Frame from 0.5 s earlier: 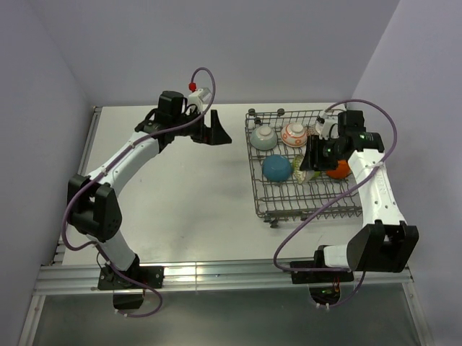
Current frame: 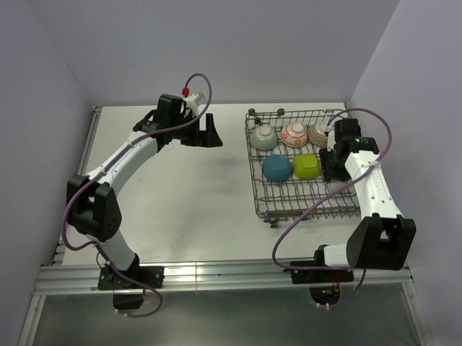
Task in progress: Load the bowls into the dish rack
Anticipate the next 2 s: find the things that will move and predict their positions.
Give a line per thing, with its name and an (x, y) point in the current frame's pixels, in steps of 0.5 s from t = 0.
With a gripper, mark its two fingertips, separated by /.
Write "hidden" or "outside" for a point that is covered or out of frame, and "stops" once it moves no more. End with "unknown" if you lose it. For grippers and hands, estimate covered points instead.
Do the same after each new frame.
white bowl with green pattern: (337, 182) (344, 191) (336, 192) (330, 195) (328, 197)
robot's left gripper: (203, 142)/(222, 143) (200, 143)/(219, 145) (198, 145)/(217, 146) (196, 146)/(215, 147) (192, 144)/(210, 145)
robot's right gripper: (328, 182)/(341, 180) (336, 189)/(349, 187) (331, 193)/(343, 189) (318, 196)/(340, 189) (309, 170)/(334, 165)

